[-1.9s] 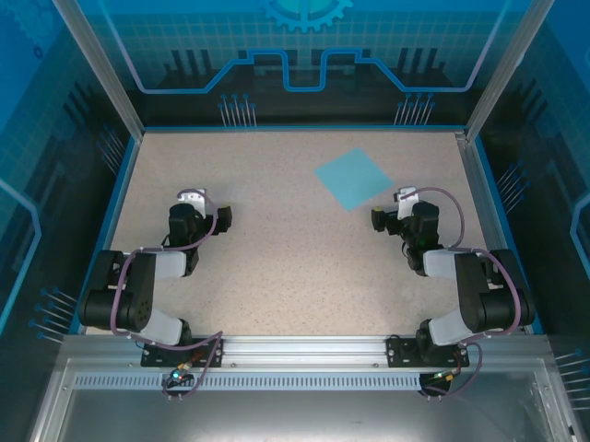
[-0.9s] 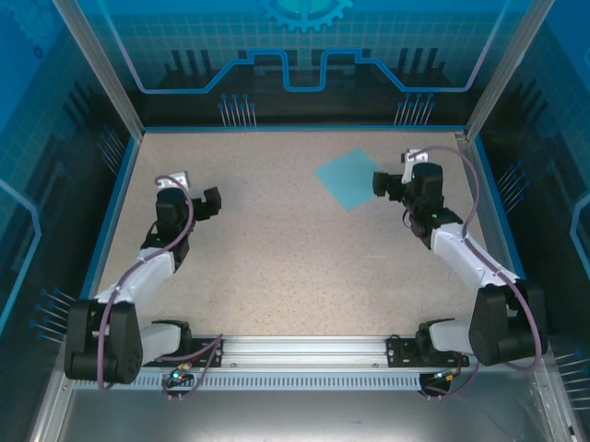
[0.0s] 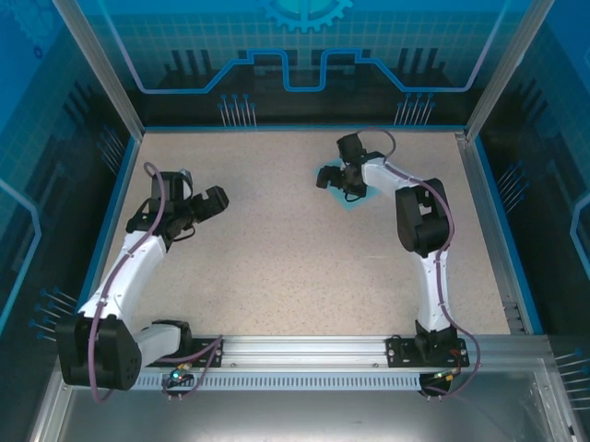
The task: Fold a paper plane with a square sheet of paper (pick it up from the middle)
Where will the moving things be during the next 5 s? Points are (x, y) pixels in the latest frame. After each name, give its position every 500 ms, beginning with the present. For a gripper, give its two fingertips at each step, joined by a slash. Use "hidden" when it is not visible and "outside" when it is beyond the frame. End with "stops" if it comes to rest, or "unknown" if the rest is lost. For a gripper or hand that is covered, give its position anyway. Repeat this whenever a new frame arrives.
light blue square paper sheet: (352, 177) (342, 212) (322, 234) (332, 243) (343, 253) (346, 257) (346, 257) (346, 257) (346, 256) (343, 256) (337, 255)
robot's left gripper: (193, 212)/(221, 198) (197, 214)/(225, 200) (201, 216)/(229, 203) (203, 217)/(230, 204) (207, 221)/(234, 208) (215, 223)/(241, 210) (217, 225)/(243, 211) stops
robot's right gripper: (323, 185)/(349, 191) (312, 217)/(340, 225) (297, 231)/(328, 234) (304, 226)/(333, 229) (327, 256)/(358, 262) (329, 249)/(361, 252) (328, 257)/(359, 259) (330, 258)/(358, 261) (330, 256)/(359, 260) (330, 248)/(361, 252) (332, 248)/(358, 251)

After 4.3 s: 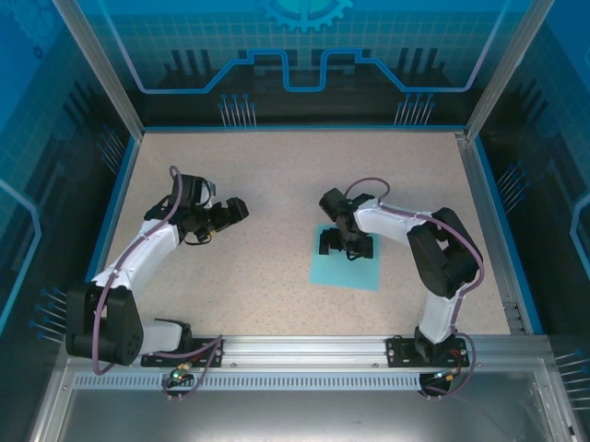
light blue square paper sheet: (346, 256) (340, 255) (334, 254) (312, 248) (307, 255) (313, 259) stops
robot's left gripper: (218, 227)/(244, 214) (218, 227)/(244, 214) (223, 228)/(247, 214) (256, 243)/(273, 233) (273, 248)/(287, 240) (275, 250)/(290, 242) (279, 254)/(292, 248) (281, 249)/(293, 244) (283, 244)/(294, 239) (288, 252)/(298, 248) (297, 254)/(304, 251)
robot's right gripper: (329, 253)/(359, 256) (331, 248)/(360, 252) (336, 249)/(354, 251) (310, 242)/(314, 243) (306, 248)/(314, 250) (315, 253)/(331, 254) (318, 254)/(331, 254) stops

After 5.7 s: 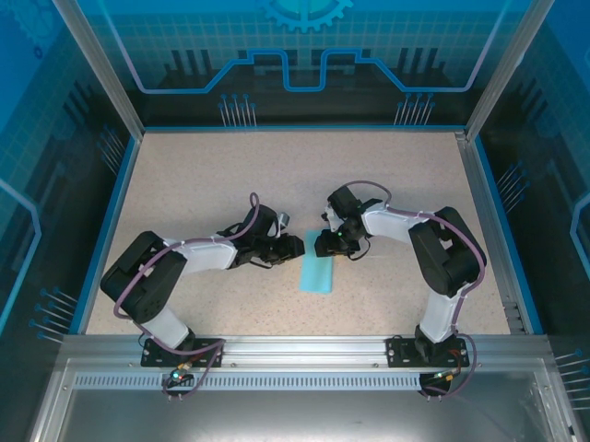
robot's left gripper: (298, 254)/(305, 252) (300, 257)/(306, 254) (306, 260)/(309, 259) (305, 265)/(308, 264) stops
robot's right gripper: (320, 256)/(332, 256) (319, 257)/(332, 256) (320, 257)/(332, 257) (320, 258)/(332, 257) (321, 254)/(336, 254) (317, 253)/(322, 253) (325, 265)/(328, 265) (334, 265)/(337, 266) (323, 255)/(326, 255) (330, 253)/(333, 253) (327, 241)/(330, 241)

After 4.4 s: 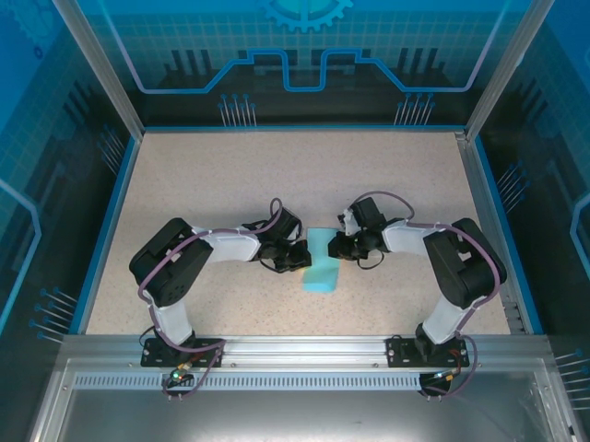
robot's right gripper: (329, 254)/(332, 254) (334, 244)/(337, 244) (323, 243)/(325, 244) (335, 234)/(337, 235) (333, 231)/(335, 231) (328, 278)/(331, 278) (331, 283)/(334, 284) (336, 291)/(338, 291) (336, 292)/(339, 292) (333, 292)/(336, 292) (323, 293)/(325, 293)

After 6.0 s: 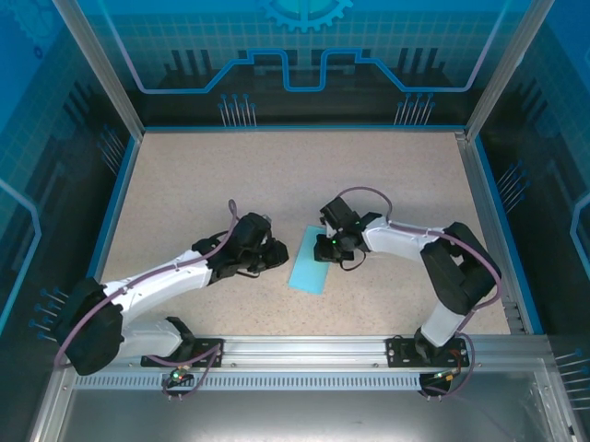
robot's left gripper: (280, 257)/(285, 255) (281, 261)/(286, 260) (281, 264)/(286, 263) (286, 271)/(287, 271) (296, 285)/(297, 285) (302, 288)/(302, 288) (300, 287)/(300, 287) (298, 288)/(298, 288) (307, 278)/(308, 278) (305, 280)/(306, 280) (303, 281)/(304, 281)
robot's right gripper: (318, 257)/(321, 257) (320, 276)/(324, 277) (309, 289)/(312, 289) (303, 275)/(306, 275) (309, 275)/(311, 275) (307, 274)/(310, 274) (307, 271)/(310, 272) (307, 262)/(310, 263) (307, 263)/(310, 263) (306, 263)/(308, 263) (310, 268)/(313, 268)

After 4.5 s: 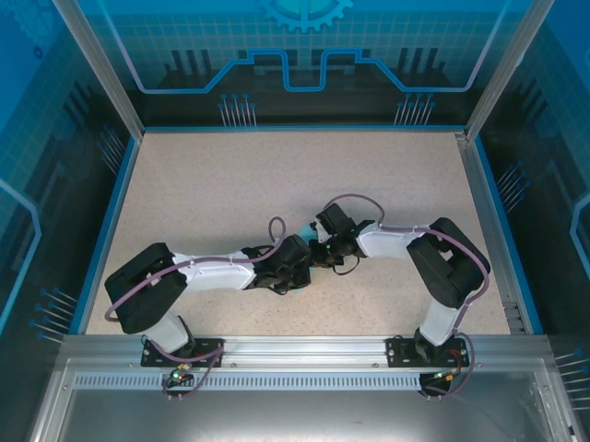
robot's left gripper: (305, 280)/(306, 280) (303, 281)/(304, 281) (301, 283)/(302, 283) (301, 283)/(302, 283) (301, 283)/(302, 283) (301, 283)/(302, 283) (301, 283)/(302, 283) (310, 271)/(311, 270) (305, 279)/(305, 279) (302, 283)/(303, 283) (299, 290)/(300, 290)
robot's right gripper: (305, 263)/(308, 263) (310, 268)/(313, 268) (310, 268)/(313, 268) (320, 253)/(322, 253) (331, 234)/(334, 234) (316, 242)/(318, 242) (311, 263)/(313, 264) stops

